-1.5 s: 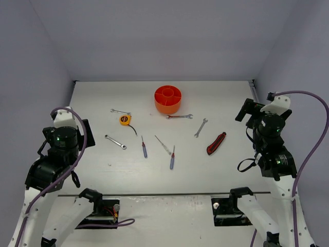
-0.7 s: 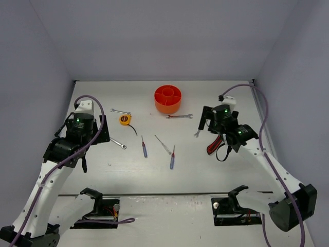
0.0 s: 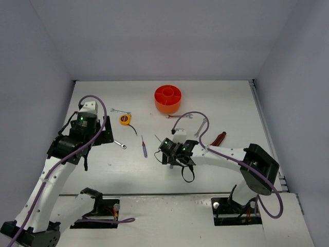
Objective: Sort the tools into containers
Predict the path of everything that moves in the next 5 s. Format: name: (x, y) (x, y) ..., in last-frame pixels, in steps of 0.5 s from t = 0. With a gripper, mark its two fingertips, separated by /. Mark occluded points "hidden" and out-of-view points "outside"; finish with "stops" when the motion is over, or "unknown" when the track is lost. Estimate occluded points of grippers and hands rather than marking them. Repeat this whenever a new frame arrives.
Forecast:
blue-handled screwdriver: (173, 158) hidden hidden (176, 134) (166, 110) (161, 111) (160, 111) (160, 112) (156, 111) (153, 94) (154, 93)
robot's left gripper: (88, 138)/(110, 135) (90, 141)/(111, 138) (95, 141)/(115, 139) (119, 124)/(136, 123) (144, 110)/(158, 109) (156, 106)/(165, 105) (160, 107)/(166, 107) (164, 108)/(165, 107) (156, 102)/(158, 102) (152, 86)/(154, 86) (153, 86)/(155, 85)
robot's right gripper: (167, 160)/(180, 161) (169, 165)/(176, 165) (175, 164)/(178, 164) (176, 139)/(179, 139) (168, 123)/(171, 121) (162, 122)/(165, 120) (162, 122)/(165, 120) (162, 122)/(166, 120) (175, 122)/(196, 116) (189, 114)/(212, 110) (193, 111)/(215, 109)

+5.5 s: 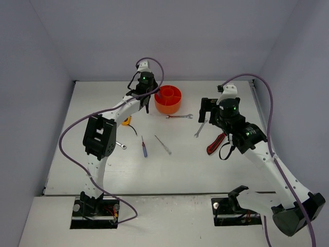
blue-handled screwdriver: (144, 148) (144, 148) (144, 148) (144, 148) (144, 148) (144, 148) (143, 145) (153, 99) (158, 95) hidden hidden
robot's left gripper: (155, 86)/(157, 85) (158, 91)/(162, 90) (148, 92)/(160, 90) (132, 113)/(144, 111) (136, 146)/(146, 145) (139, 148)/(147, 147) (141, 143)/(144, 143) (150, 89)/(153, 87) (154, 91)/(157, 90) (159, 94)/(162, 93) (152, 93)/(162, 90)
robot's right gripper: (200, 111)/(222, 111) (199, 113)/(220, 112) (195, 115)/(214, 112) (192, 115)/(212, 113) (192, 118)/(211, 117) (193, 121)/(211, 119) (194, 121)/(213, 120) (196, 119)/(216, 118) stops

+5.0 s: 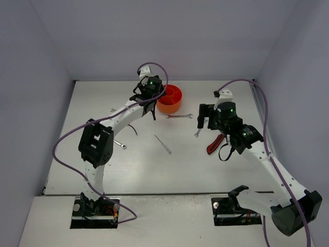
clear-handled screwdriver: (163, 146) (163, 146) (163, 146) (163, 146) (164, 138) (164, 126) (167, 117) (173, 111) (176, 110) stops
robot's left gripper: (152, 93)/(162, 90) (140, 105)/(150, 101) (132, 118)/(143, 116) (131, 119)/(141, 118) (132, 119)/(143, 120) (138, 116)/(148, 115) (158, 111)/(167, 108) (165, 113)/(172, 110) (170, 112)/(176, 109) (168, 111)/(176, 108) (177, 111)/(183, 109)
robot's right gripper: (198, 118)/(218, 117) (182, 132)/(196, 128) (169, 147)/(179, 141) (164, 153)/(172, 148) (168, 150)/(169, 149) (169, 138)/(171, 137) (172, 126)/(174, 125) (176, 121)/(178, 120) (179, 122)/(181, 121) stops

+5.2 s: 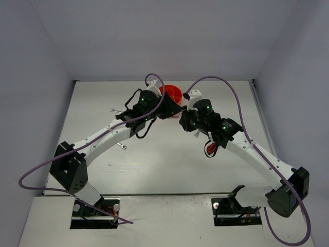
clear-handled screwdriver: (178, 109) (176, 105) (174, 101) hidden hidden hidden (156, 96) (155, 92) (157, 88) (159, 90) (159, 92)
robot's left gripper: (179, 110)/(182, 109) (177, 105)/(179, 104) (171, 95)/(173, 94) (166, 93)/(168, 92) (157, 91)/(158, 90) (152, 89)/(153, 88) (156, 90)/(157, 89) (151, 86)/(152, 85) (153, 82)/(155, 81) (155, 87)/(157, 87) (153, 92)/(160, 91)
robot's right gripper: (180, 121)/(183, 120) (178, 121)/(193, 116) (194, 117)/(213, 114) (203, 121)/(223, 119) (202, 123)/(222, 121) (201, 124)/(221, 122) (200, 124)/(220, 122) (200, 124)/(220, 122) (199, 124)/(219, 122) stops

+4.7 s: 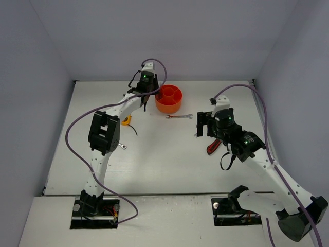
silver ratchet wrench: (116, 142) (116, 142) (116, 142) (116, 142) (116, 142) (116, 142) (115, 143) (112, 136) (123, 123) (150, 117) (163, 116)
robot's left gripper: (155, 89)/(158, 89) (151, 91)/(160, 91) (131, 93)/(143, 91) (110, 129)/(121, 124) (109, 140)/(118, 133) (111, 145)/(118, 139) (112, 145)/(114, 142) (111, 142)/(112, 141) (121, 118)/(124, 117) (152, 116)/(154, 117) (164, 116)/(166, 117)
robot's right gripper: (198, 125)/(218, 122) (198, 125)/(218, 123) (203, 122)/(221, 125) (199, 120)/(215, 123) (199, 123)/(216, 126) (201, 124)/(218, 127) (202, 125)/(219, 128) (202, 126)/(219, 129) (195, 118)/(210, 120) (185, 102)/(199, 103) (170, 103)/(182, 103)

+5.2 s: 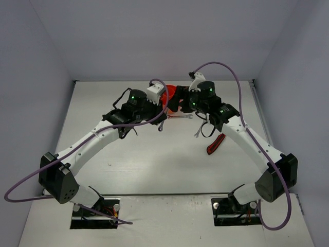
silver ratchet wrench: (164, 116) (166, 117) (169, 114) (178, 101) (183, 86) (180, 89) (178, 92) stops
robot's left gripper: (164, 116)/(166, 117) (166, 117)/(168, 118) (165, 115)/(169, 117) (141, 115)/(156, 118) (120, 126)/(138, 126) (113, 132)/(133, 132) (110, 136)/(129, 135) (105, 139)/(124, 134) (109, 126)/(127, 120) (111, 119)/(127, 111) (115, 113)/(124, 105)
robot's right gripper: (167, 104)/(179, 104) (165, 105)/(172, 105) (167, 104)/(168, 104) (180, 90)/(182, 90) (182, 76)/(184, 76) (178, 84)/(180, 84) (177, 88)/(181, 88) (178, 84)/(188, 85) (193, 95)/(205, 96) (200, 108)/(213, 110) (201, 112)/(214, 114)

